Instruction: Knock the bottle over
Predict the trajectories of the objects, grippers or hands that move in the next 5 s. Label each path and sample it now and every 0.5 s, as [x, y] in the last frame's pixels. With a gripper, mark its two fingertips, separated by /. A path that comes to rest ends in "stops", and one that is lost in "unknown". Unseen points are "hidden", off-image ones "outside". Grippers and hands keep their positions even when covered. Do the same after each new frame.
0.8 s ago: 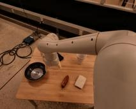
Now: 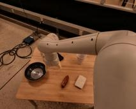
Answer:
robot's right gripper: [48, 71]/[61, 70] [48, 71]/[61, 70] [48, 71]/[61, 70] [48, 71]/[61, 70] [47, 71]/[61, 70] [48, 71]/[61, 70] [43, 68]/[56, 67] [40, 62]/[53, 61] [37, 57]/[49, 56] [37, 54]/[48, 52] [38, 51]/[49, 50]

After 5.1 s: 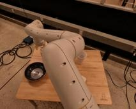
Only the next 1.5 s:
small pale patterned bottle: [44, 55] hidden hidden [52, 62]
robot's right gripper: [38, 50]/[49, 50] [40, 48]/[50, 49] [43, 49]/[53, 50] [49, 53]/[60, 54]

